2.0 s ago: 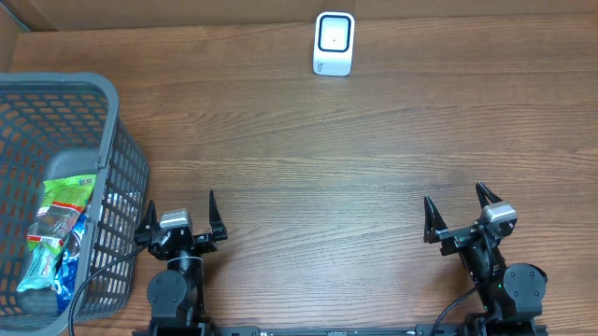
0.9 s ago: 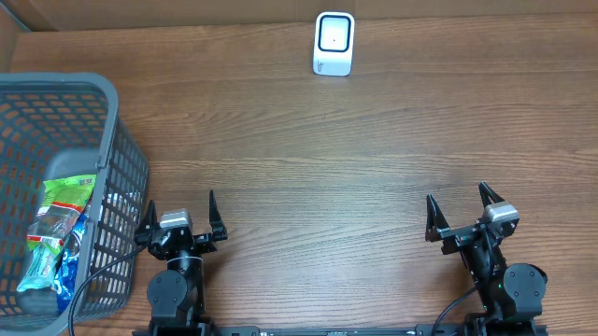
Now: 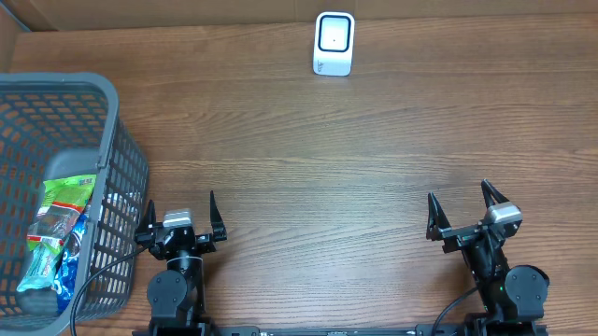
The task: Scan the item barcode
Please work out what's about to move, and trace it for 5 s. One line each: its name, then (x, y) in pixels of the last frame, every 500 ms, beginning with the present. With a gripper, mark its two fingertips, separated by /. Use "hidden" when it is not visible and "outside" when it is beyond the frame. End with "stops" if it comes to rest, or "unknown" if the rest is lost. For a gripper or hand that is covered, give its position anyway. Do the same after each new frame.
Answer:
green snack bag: (61, 213) (61, 213) (61, 213) hidden (61, 213) (61, 213) (61, 213) (61, 213) (60, 212) (60, 211) (17, 108)
robot's left gripper: (155, 201)/(206, 193) (166, 197)/(217, 195) (146, 167)/(205, 167) (144, 77)/(208, 87) (211, 81)/(259, 91) (129, 115)/(187, 95) outside/(25, 164) (31, 228)/(60, 184) (58, 232)/(83, 201) (67, 211)/(67, 211) (15, 114)/(15, 114)
robot's right gripper: (431, 193)/(481, 181) (421, 202)/(467, 186) (433, 173)/(488, 151) (425, 136)/(474, 118) (418, 101)/(464, 92) (418, 104)/(464, 96) (416, 110)/(462, 103) (414, 109)/(458, 103) stops

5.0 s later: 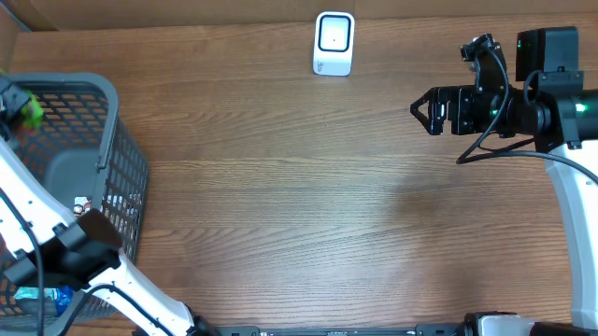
green snack bag: (17, 108) (126, 34) (278, 134) (296, 176) stops
blue Oreo pack: (69, 265) (69, 265) (69, 265) (69, 265) (69, 265) (69, 265) (69, 265) (69, 265) (66, 260) (47, 232) (30, 132)
robot's left gripper: (15, 114)/(15, 114) (139, 51)/(139, 51) (281, 145)/(281, 145) (282, 178)/(301, 176) (207, 92)/(238, 85) (26, 154)/(59, 124) (17, 245)/(41, 204) (56, 256)/(82, 212) (80, 243)/(83, 238) (61, 215)/(63, 212) (14, 118)/(17, 115)

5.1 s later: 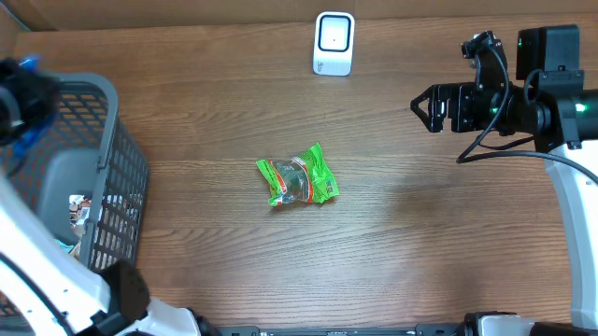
blue Oreo pack: (26, 108) (181, 101) (236, 147) (242, 165) stops
beige and brown snack pouch: (82, 243) (82, 243) (82, 243) (82, 243) (82, 243) (82, 243) (82, 243) (82, 243) (82, 238) (79, 219) (75, 207)
robot's left gripper: (40, 95)/(43, 93) (206, 96)/(209, 96) (235, 141)/(238, 139) (238, 138)/(278, 121) (150, 90)/(201, 73) (26, 160)/(82, 115) (24, 258)/(49, 205) (85, 265)/(99, 221) (98, 229)/(98, 228) (68, 184)/(68, 184) (36, 194)/(67, 160)

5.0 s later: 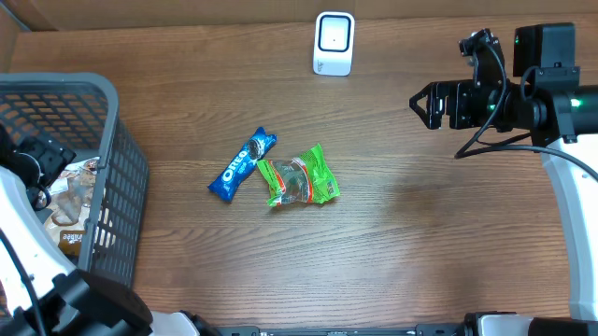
beige and brown snack pouch: (75, 207) (73, 207) (62, 190) (36, 146) (100, 96) (184, 94) (231, 117) (278, 140) (291, 147) stops
robot's left gripper: (36, 193)/(65, 158) (74, 219)/(107, 193) (86, 211)/(97, 204) (46, 157)/(52, 153) (60, 86)/(67, 82) (257, 130)/(265, 129) (285, 182)/(311, 186) (282, 97)/(322, 105) (70, 102)/(136, 78) (21, 221)/(59, 173) (38, 279)/(62, 232)

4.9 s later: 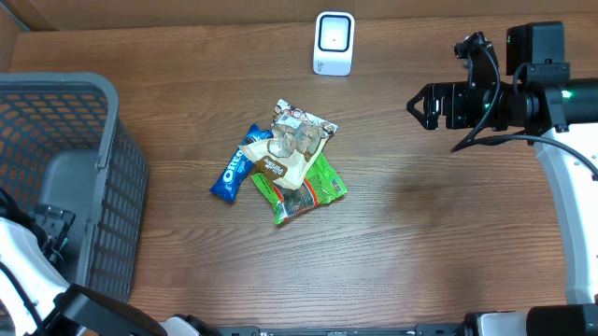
small teal packet: (40, 266) hidden hidden (75, 239) (69, 103) (264, 82) (330, 141) (382, 188) stops
robot's left gripper: (36, 276)/(60, 227) (21, 271)/(56, 229) (40, 275)/(63, 256) (76, 226)/(77, 225) (67, 96)/(67, 96) (267, 85)/(267, 85) (356, 154)/(357, 154) (345, 144)/(360, 144) (271, 64)/(311, 74) (249, 61)/(305, 73) (156, 69)/(213, 59)
robot's right gripper: (408, 107)/(451, 104) (408, 107)/(451, 104) (409, 109)/(451, 105) (409, 107)/(452, 104) (409, 107)/(452, 103) (409, 104)/(452, 100) (409, 104)/(452, 101) (409, 113)/(452, 111) (407, 129)/(447, 132) (397, 165)/(433, 167) (389, 177)/(421, 178)

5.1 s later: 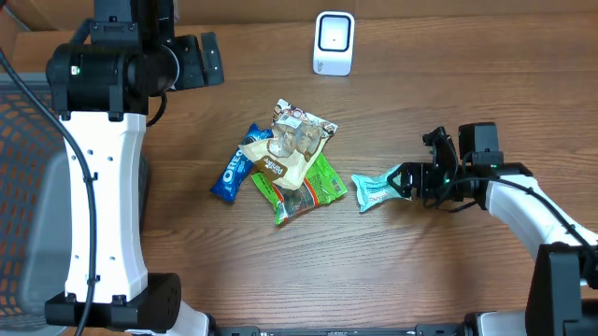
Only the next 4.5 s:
small teal packet: (382, 188) (381, 188) (380, 190) (378, 192) (377, 191) (375, 192) (372, 192) (401, 181) (420, 169) (411, 163)
robot's left gripper: (157, 69)/(214, 59) (168, 75)/(222, 64) stops
robot's right gripper: (389, 180)/(420, 181) (391, 183)/(414, 185) (396, 188)/(405, 189) (410, 188)/(410, 188) (410, 188)/(430, 199) (394, 186)/(415, 193) (381, 190)/(395, 194) (388, 192)/(389, 192) (452, 169)/(453, 169) (404, 172)/(417, 168)

